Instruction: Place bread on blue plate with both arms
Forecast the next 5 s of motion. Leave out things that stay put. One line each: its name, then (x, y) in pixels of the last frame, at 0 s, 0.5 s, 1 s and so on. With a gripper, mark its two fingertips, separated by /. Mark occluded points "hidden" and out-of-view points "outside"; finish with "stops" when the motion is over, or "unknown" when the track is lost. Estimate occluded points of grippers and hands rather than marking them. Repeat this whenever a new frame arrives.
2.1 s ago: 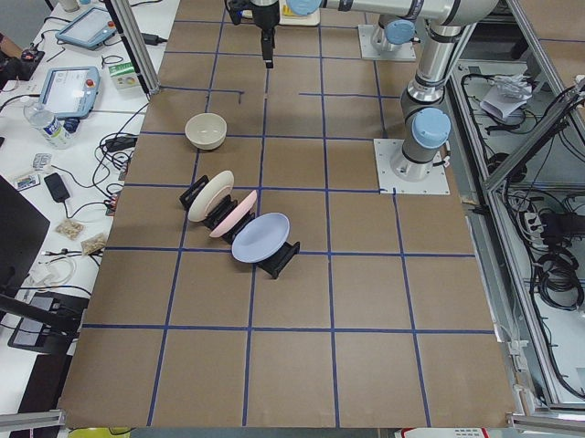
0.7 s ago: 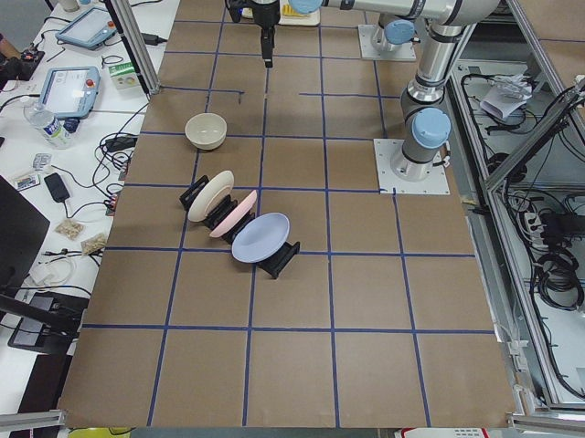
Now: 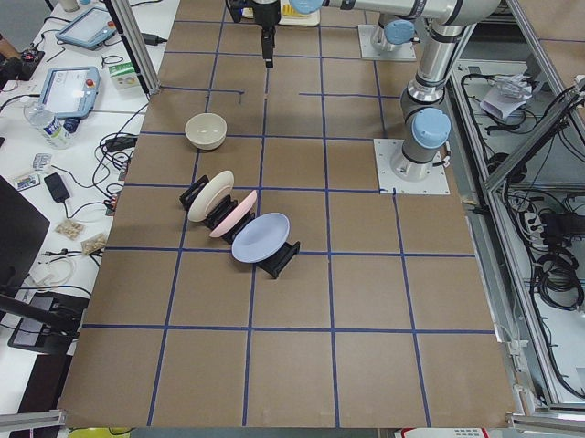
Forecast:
robot's left gripper: (270, 68)/(272, 50) (270, 68)/(272, 50) (271, 68)/(272, 50) (271, 68)/(272, 50) (271, 68)/(273, 50) (270, 73)/(270, 55) (273, 120)/(264, 100) (271, 185)/(257, 162) (274, 233)/(257, 210) (277, 254)/(261, 232) (277, 260)/(267, 247)
robot's right gripper: outside outside outside outside outside outside (288, 6)/outside (291, 13)/(293, 2) (292, 16)/(293, 5) stops

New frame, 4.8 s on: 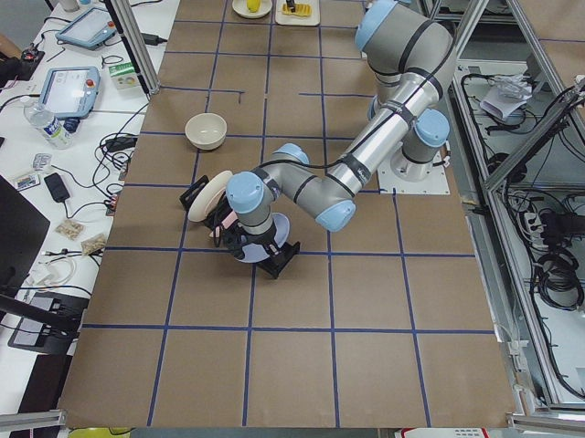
blue plate: (261, 237) (268, 233) (276, 228) (282, 204) (286, 165) (287, 129) (274, 107) (261, 86) (265, 82) (272, 84) (273, 83)
yellow bread: (297, 10) hidden hidden hidden hidden hidden hidden (283, 11) (276, 30) (272, 51) (275, 69)
robot's left gripper: (278, 260)/(263, 240) (276, 256)/(275, 255) (284, 251)/(284, 251) (307, 225)/(307, 225) (310, 171)/(310, 171) (286, 119)/(286, 119) (268, 98)/(268, 98) (274, 92)/(274, 92) (280, 97)/(279, 97) (275, 105)/(270, 94) (273, 87)/(267, 71)
robot's right gripper: (294, 14)/(295, 9) (292, 6)/(293, 3) outside outside outside outside (280, 6)/(280, 5) (279, 16)/(279, 14) (270, 38)/(270, 37) (268, 58)/(268, 56) (267, 78)/(268, 77)

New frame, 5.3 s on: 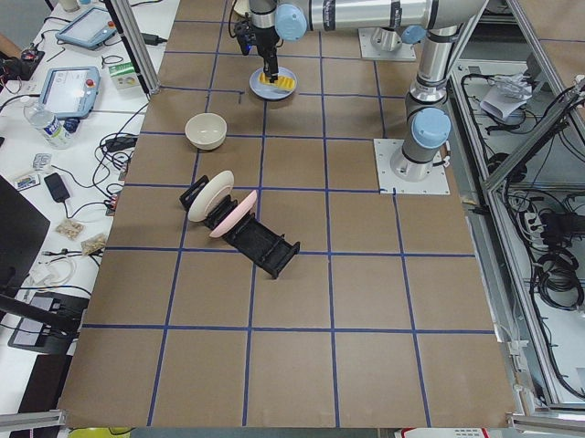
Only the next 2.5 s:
robot's left gripper: (275, 80)/(272, 63) (279, 74)/(277, 57) (280, 69)/(279, 51) stops
robot's right gripper: (275, 84)/(275, 82) (275, 84)/(277, 76) (272, 80)/(275, 67) (268, 62)/(272, 50) (272, 16)/(277, 4) outside

